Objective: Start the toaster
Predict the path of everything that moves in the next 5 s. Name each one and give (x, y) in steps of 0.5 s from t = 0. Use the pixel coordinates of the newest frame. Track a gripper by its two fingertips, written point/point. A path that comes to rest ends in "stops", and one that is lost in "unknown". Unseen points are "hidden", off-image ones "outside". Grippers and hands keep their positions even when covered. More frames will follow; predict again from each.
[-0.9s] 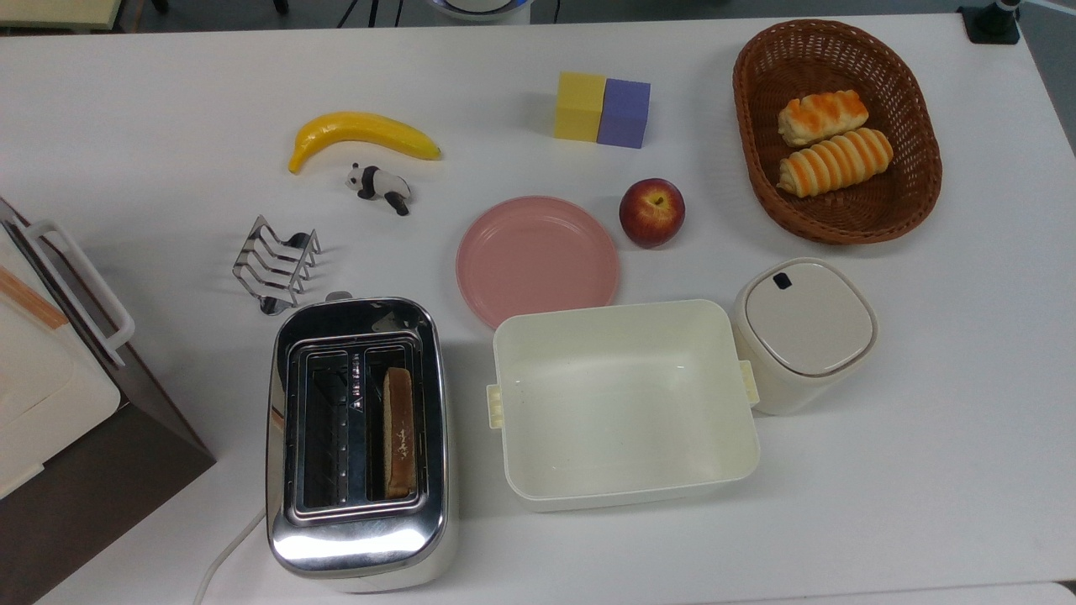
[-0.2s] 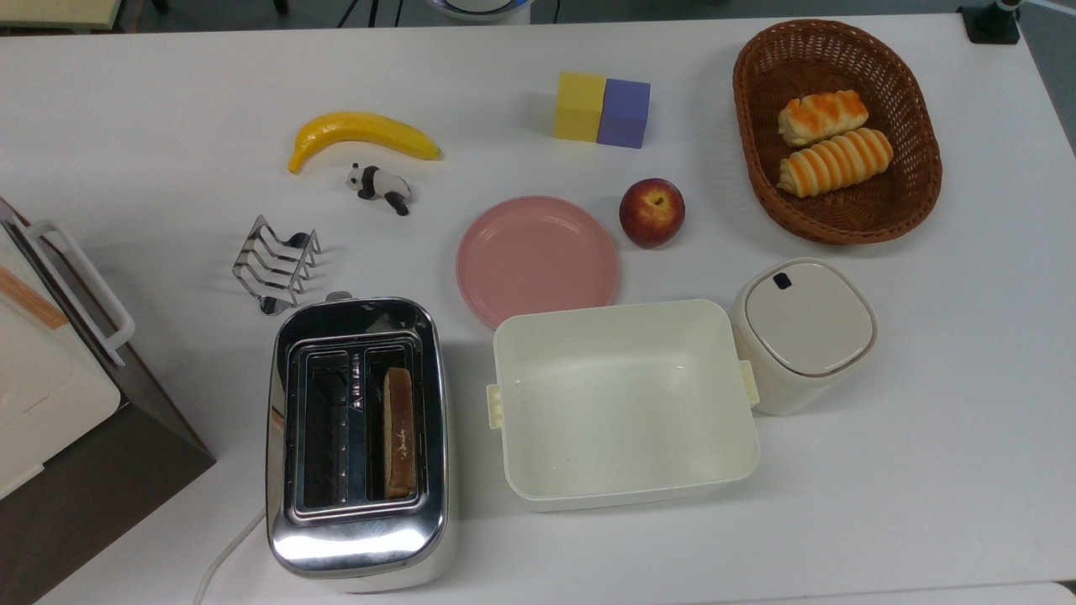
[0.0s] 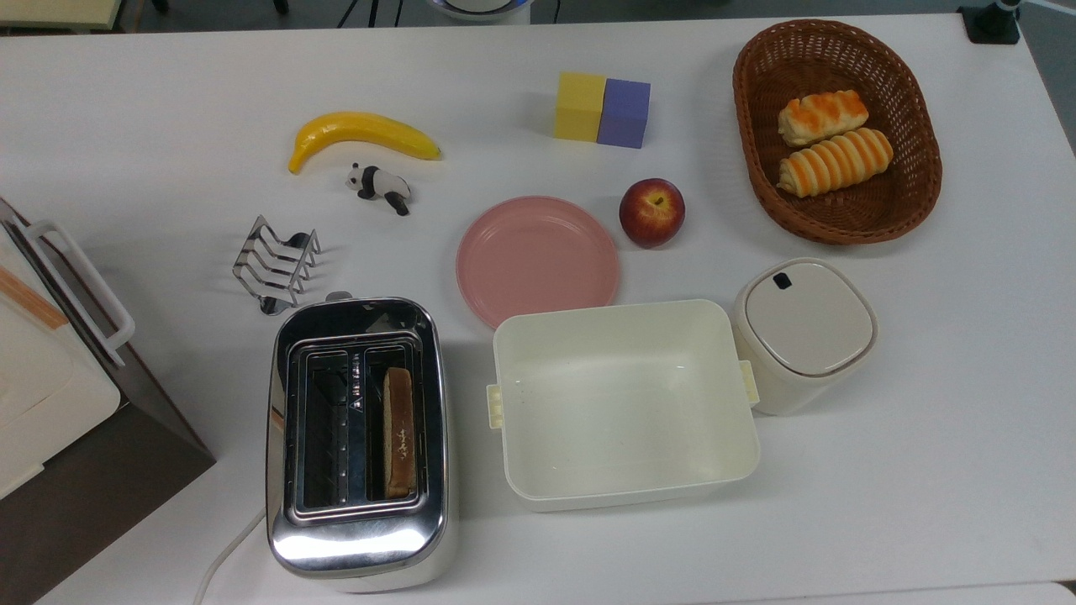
gripper: outside (336, 44)/(346, 44) (338, 188)/(339, 188) (323, 263)/(324, 263) (315, 286)/(316, 286) (330, 302)/(331, 302) (332, 305)/(333, 305) (336, 314)/(336, 314) (341, 326)/(342, 326) (342, 327)/(342, 327) (329, 313)/(330, 313)

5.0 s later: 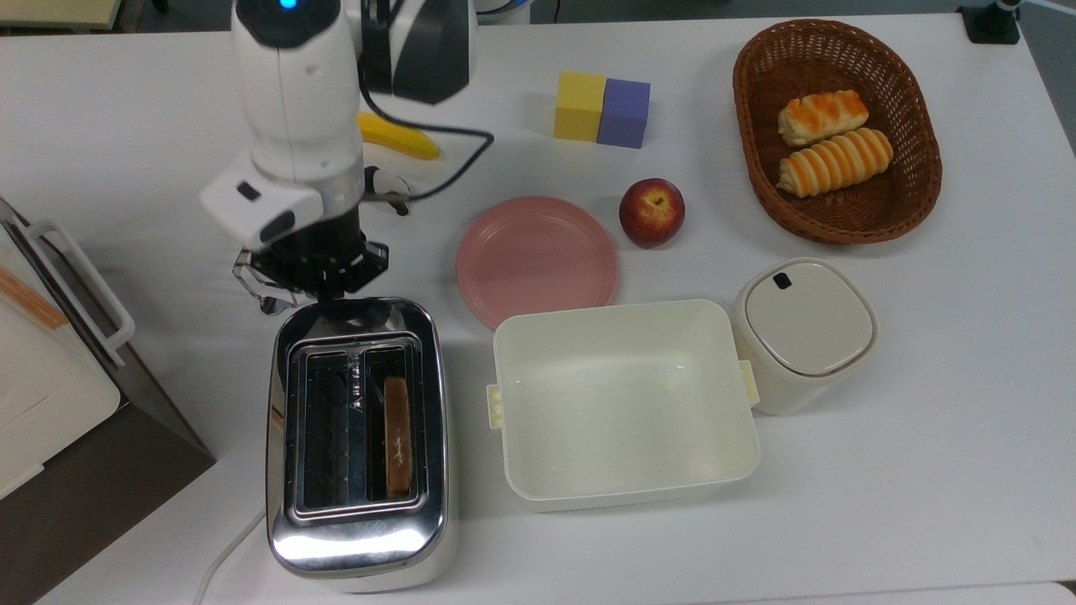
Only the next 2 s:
gripper: (331, 316)/(332, 316) (295, 154)/(296, 154) (301, 28)/(343, 31) (267, 15)/(369, 24) (290, 20)/(391, 25)

